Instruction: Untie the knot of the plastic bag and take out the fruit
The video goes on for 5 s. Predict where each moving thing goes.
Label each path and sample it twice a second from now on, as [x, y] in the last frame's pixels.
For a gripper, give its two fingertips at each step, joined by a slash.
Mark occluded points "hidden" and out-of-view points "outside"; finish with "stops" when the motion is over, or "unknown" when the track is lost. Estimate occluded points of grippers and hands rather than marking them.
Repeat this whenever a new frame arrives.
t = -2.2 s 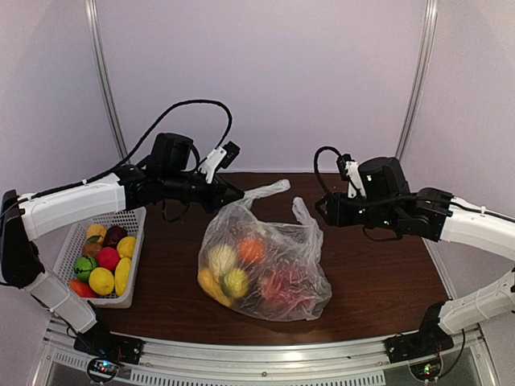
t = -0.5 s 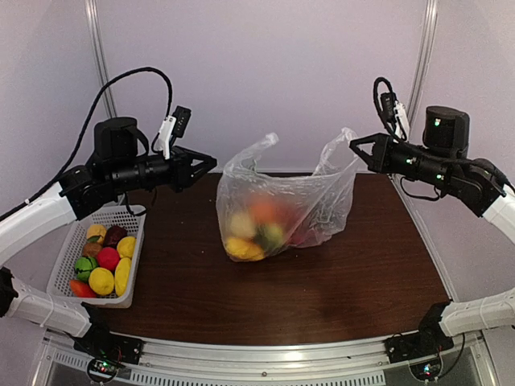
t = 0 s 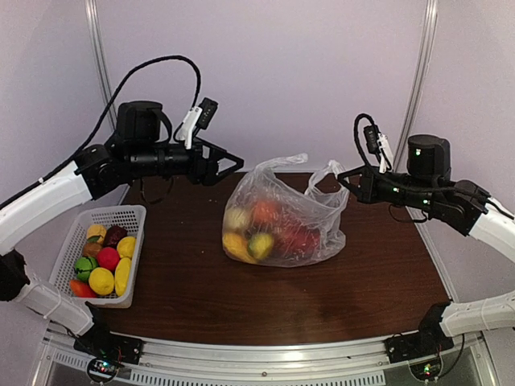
clear plastic bag of fruit: [284, 219] [283, 220] [283, 219] [285, 213] [286, 203] [275, 224] [269, 228] [269, 233] [266, 238] [268, 237] [278, 219]
pale yellow wrinkled fruit: [237, 220] [237, 220] [237, 220] [240, 218] [244, 216] [233, 229] [230, 234] [229, 235] [227, 235] [229, 233] [250, 230]
green-yellow mango: [260, 246] [260, 246] [260, 247] [263, 245] [271, 234] [267, 252] [275, 265] [280, 267] stops
robot's left gripper: [227, 154]/[243, 163] [275, 148]/[295, 160] [286, 151]/[305, 166] [291, 154]/[291, 154] [236, 89]/[236, 89] [228, 179]/[228, 179] [213, 177]/[213, 177] [210, 189]/[210, 189] [209, 199]/[209, 199] [204, 201]/[204, 201] [211, 176]/[211, 176]
robot's right gripper: [338, 178]/[338, 178] [334, 184]/[334, 184] [333, 186]/[333, 186] [335, 187]/[335, 187] [372, 119]/[372, 119] [352, 215]/[353, 214] [350, 163]/[368, 158] [286, 173]/[308, 155] [252, 231]/[267, 205] [275, 207]/[277, 205] [315, 137]/[315, 137]

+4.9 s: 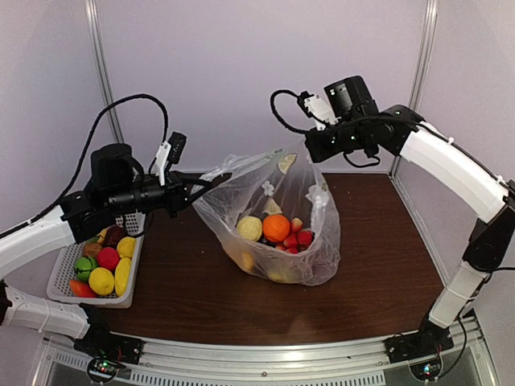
clear plastic bag of fruit: [278, 219] [284, 220] [284, 222] [288, 218] [299, 205] [296, 226] [295, 232] [298, 228] stops
pale yellow wrinkled fruit: [249, 228] [252, 241] [253, 240] [256, 237] [271, 230] [260, 246] stops
green-yellow mango: [282, 272] [274, 268] [273, 268] [276, 266] [286, 253] [282, 262] stops
robot's left gripper: [209, 185]/[209, 185] [205, 173]/[223, 180] [201, 215]/[221, 212] [218, 229]/[221, 229] [222, 221]/[222, 221] [227, 251]/[237, 253] [215, 205]/[238, 213] [243, 207]/[265, 218] [262, 205]/[271, 210] [266, 204]/[266, 204] [266, 204]/[266, 204]
robot's right gripper: [310, 143]/[310, 143] [335, 153]/[335, 153] [329, 157]/[329, 157] [334, 156]/[334, 156] [351, 110]/[351, 110] [308, 156]/[308, 156] [296, 167]/[297, 167] [299, 164]/[302, 163] [299, 163]/[319, 156] [272, 196]/[297, 180] [270, 190]/[280, 184]

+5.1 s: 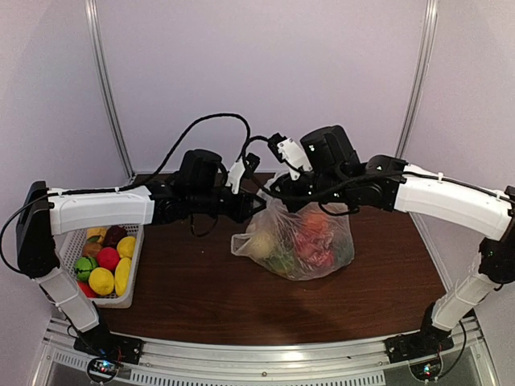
clear plastic bag of fruit: [299, 228] [296, 231] [293, 238] [291, 237] [291, 232] [292, 231] [292, 231] [292, 230] [290, 229] stops
robot's left gripper: [266, 205]/[266, 205] [257, 196]/[257, 196] [231, 193]/[231, 193] [220, 188]/[235, 188] [200, 183]/[220, 184] [223, 209]/[243, 216] [252, 215]/[270, 221] [275, 230]/[291, 238] [264, 240]/[277, 247] [251, 241]/[269, 250] [251, 244]/[256, 247]
robot's right gripper: [272, 189]/[278, 185] [295, 206]/[295, 206] [333, 301]/[333, 301] [331, 314]/[336, 310] [331, 244]/[356, 225] [322, 199]/[357, 186] [315, 204]/[336, 197] [324, 205]/[324, 205] [323, 207]/[323, 207] [322, 208]/[322, 208] [321, 210]/[321, 210]

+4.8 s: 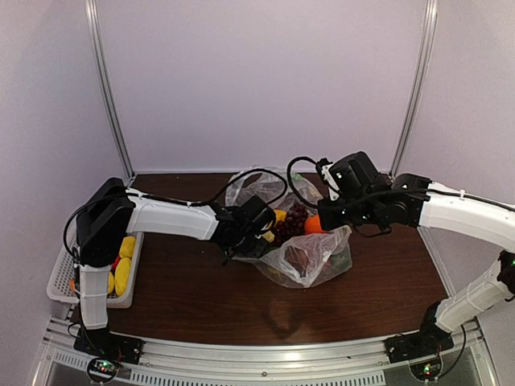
pale yellow wrinkled fruit: [262, 239] [261, 237] [259, 236] [256, 236] [260, 235] [257, 236] [258, 236] [261, 227] [255, 222] [191, 210] [128, 222]
robot's left gripper: [251, 244]/[258, 248] [251, 237]/[255, 240] [266, 225]/[275, 230] [268, 228]/[281, 238] [257, 214]/[276, 228] [253, 224]/[273, 238] [254, 225]/[270, 235] [255, 211]/[272, 220] [249, 206]/[264, 215] [183, 195]/[200, 198] [117, 216]/[131, 210]

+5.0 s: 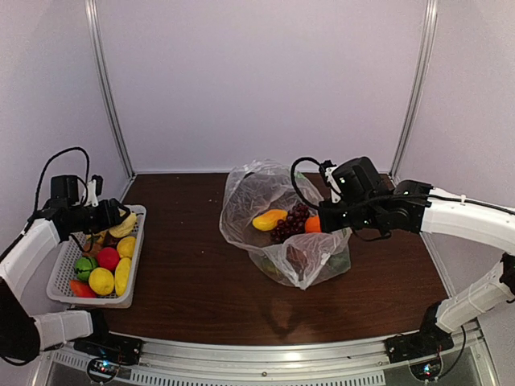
robot's left gripper: [115, 218]/[129, 212] [109, 212]/[124, 205] [108, 222]/[123, 215] [105, 223]/[126, 215] [97, 212]/[118, 205] [163, 197]/[183, 201] [248, 216]/[265, 225] [271, 214]/[286, 220] [270, 234]/[285, 240] [268, 245]/[286, 252] [266, 254]/[288, 263]

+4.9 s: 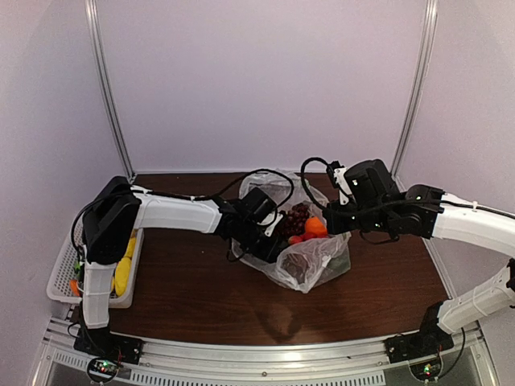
green-yellow mango: hidden hidden [276, 238] [276, 225] [260, 208] [214, 207] [149, 209] [121, 225] [112, 239] [121, 248] [126, 248]
robot's left gripper: [267, 253]/[288, 262] [268, 256]/[285, 263] [266, 246]/[283, 254] [269, 221]/[287, 229] [263, 205]/[280, 214] [207, 206]/[223, 212] [141, 211]/[158, 210] [109, 232]/[128, 227] [99, 239]/[119, 232] [99, 241]/[123, 232] [109, 230]/[130, 223]

